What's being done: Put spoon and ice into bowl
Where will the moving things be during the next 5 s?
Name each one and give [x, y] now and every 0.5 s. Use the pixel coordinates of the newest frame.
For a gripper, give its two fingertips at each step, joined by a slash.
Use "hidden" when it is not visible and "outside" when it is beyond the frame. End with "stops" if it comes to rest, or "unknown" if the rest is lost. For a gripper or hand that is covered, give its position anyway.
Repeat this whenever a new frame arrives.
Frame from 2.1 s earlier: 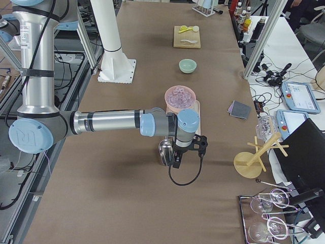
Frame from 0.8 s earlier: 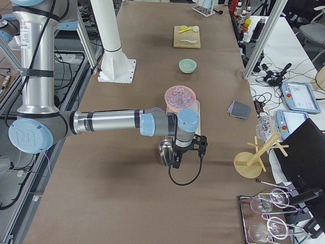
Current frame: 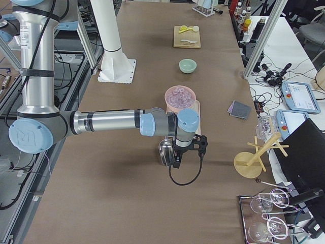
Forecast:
robot's left gripper: outside/[186, 1] outside/[186, 1] outside/[186, 1] outside/[186, 1] outside/[190, 3] [196, 7]/[193, 11] [194, 21]/[191, 25] [190, 32]/[187, 38] [189, 35]/[186, 40] [188, 37]/[187, 41] [187, 38]/[186, 41]
robot's right gripper: [179, 148]/[176, 165] [179, 148]/[176, 164] [179, 147]/[177, 164] [180, 147]/[177, 163] [185, 141]/[184, 157] [194, 127]/[195, 143] [195, 122]/[197, 137] [198, 113]/[199, 128] [198, 103]/[198, 117] [197, 98]/[198, 112] [197, 97]/[198, 111]

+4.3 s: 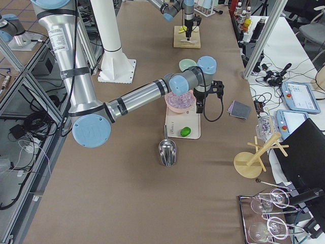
white spoon: [189, 41] [189, 41] [189, 41] [189, 41] [190, 39] [192, 38] [195, 36] stops
robot's right gripper: [197, 99]/[198, 113] [197, 98]/[198, 111] [197, 97]/[198, 111] [197, 97]/[198, 110] [197, 95]/[198, 108] [193, 90]/[194, 102] [185, 82]/[187, 93] [183, 78]/[187, 89] [184, 76]/[190, 85] [181, 77]/[189, 85] [177, 84]/[187, 91]

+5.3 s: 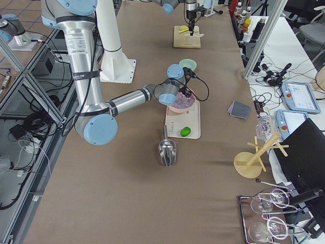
robot's right gripper: [178, 89]/[187, 96] [176, 89]/[184, 95] [176, 89]/[182, 94] [175, 89]/[181, 93] [174, 86]/[180, 91] stops

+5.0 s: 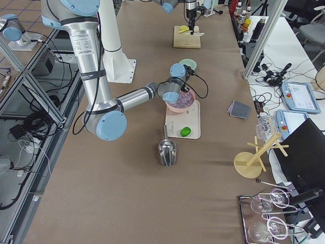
white spoon: [195, 34] [195, 34] [194, 37] [193, 41] [193, 43] hidden hidden hidden hidden [185, 64] [186, 64]
clear ice cube: [188, 92] [188, 91] [191, 86] [194, 81] [197, 77] hidden hidden [193, 65] [189, 63] [184, 62] [187, 65]
robot's left gripper: [191, 34]/[191, 35] [191, 34]/[190, 35] [191, 34]/[191, 35] [190, 37]/[190, 38] [187, 47]/[187, 48] [183, 53]/[183, 54] [182, 55]/[181, 56] [185, 53]/[184, 55] [193, 42]/[191, 46] [196, 38]/[195, 42] [196, 37]/[195, 41]
robot's right gripper: [179, 88]/[182, 90] [179, 87]/[182, 89] [182, 86]/[185, 88] [187, 82]/[190, 84] [192, 66]/[193, 69] [193, 61]/[194, 65] [192, 61]/[193, 64] [191, 59]/[192, 62] [185, 57]/[186, 60] stops

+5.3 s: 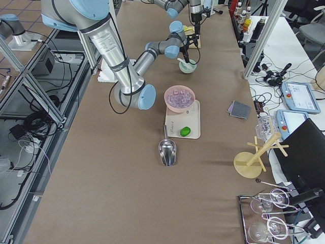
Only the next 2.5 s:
robot's left gripper: [197, 36]/[196, 40] [201, 25]/[199, 29] [202, 7]/[199, 11] outside/[197, 1] outside/[191, 0] outside/[188, 1]
robot's right gripper: [185, 53]/[188, 62] [191, 63]/[193, 75] [190, 101]/[195, 114] [186, 137]/[191, 151] [184, 147]/[185, 163] [177, 150]/[176, 167]

